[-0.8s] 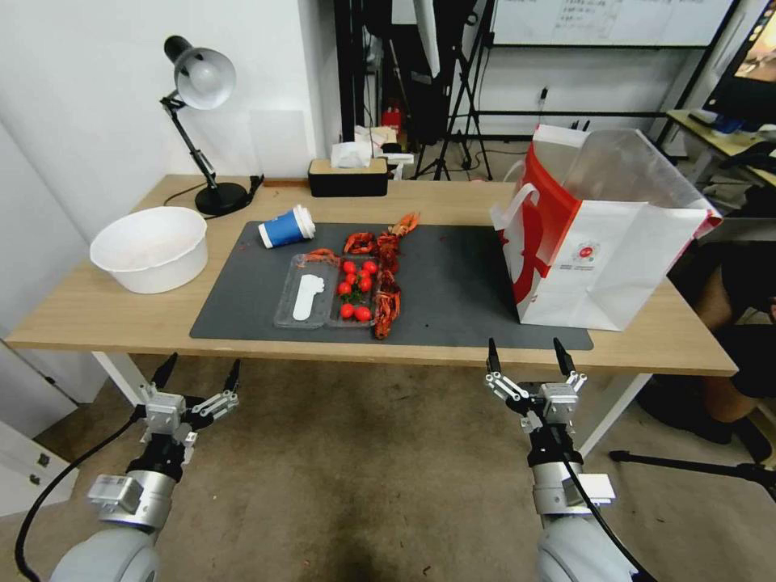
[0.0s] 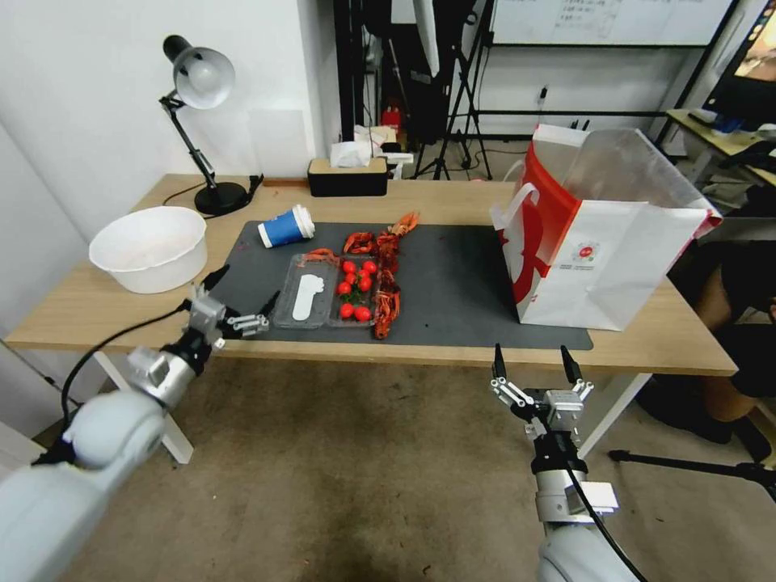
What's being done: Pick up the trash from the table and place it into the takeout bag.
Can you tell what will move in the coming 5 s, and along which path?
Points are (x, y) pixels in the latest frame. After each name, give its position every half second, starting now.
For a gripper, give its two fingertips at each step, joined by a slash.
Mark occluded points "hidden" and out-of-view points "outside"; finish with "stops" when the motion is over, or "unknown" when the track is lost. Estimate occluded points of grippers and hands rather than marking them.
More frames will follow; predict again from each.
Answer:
blue paper cup with white lid: (287, 228) (287, 228) (287, 228) (287, 228) (288, 227) (288, 227) (295, 217) (307, 201) (380, 142) (503, 100) (575, 108)
robot's left gripper: (231, 267)/(279, 292) (253, 223)/(290, 251) (265, 205)/(298, 233) (276, 206)/(305, 234) (279, 209)/(305, 237) (280, 213)/(304, 241) (284, 218)/(299, 234) (301, 207)/(304, 211) (367, 142)/(367, 142) (500, 98)/(500, 98) (609, 100)/(609, 100)

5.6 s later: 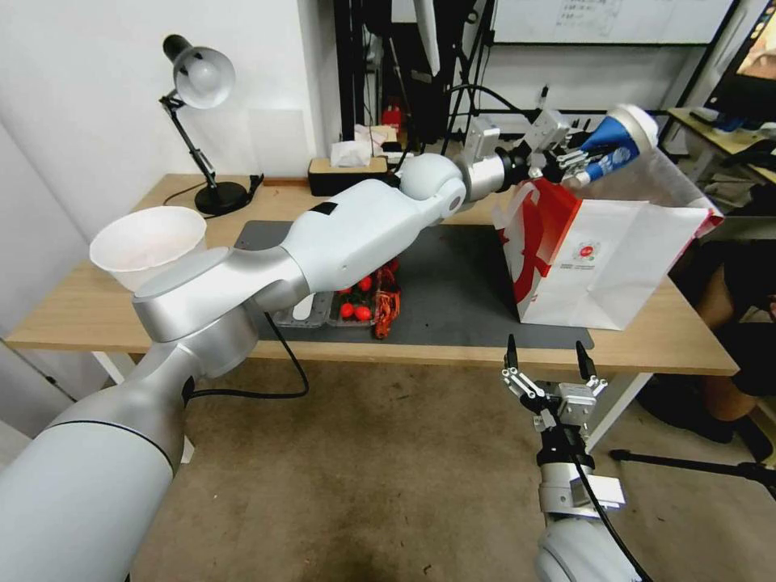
robot's left gripper: (603, 137)/(613, 147) (585, 121)/(617, 151) (495, 94)/(539, 120) (335, 99)/(378, 119) (242, 136)/(291, 154) (212, 205)/(265, 221) (187, 238)/(243, 250) (170, 313)/(227, 315) (164, 333)/(223, 333) (158, 335)/(218, 335) (161, 337)/(221, 339)
robot's right gripper: (577, 341)/(514, 335) (580, 341)/(516, 335) (580, 340)/(516, 334) (576, 343)/(512, 337) (575, 345)/(511, 340) (572, 346)/(508, 342) (573, 347)/(509, 343) (569, 348)/(505, 344) (564, 350)/(501, 346) (559, 352)/(497, 348) (557, 357)/(496, 353)

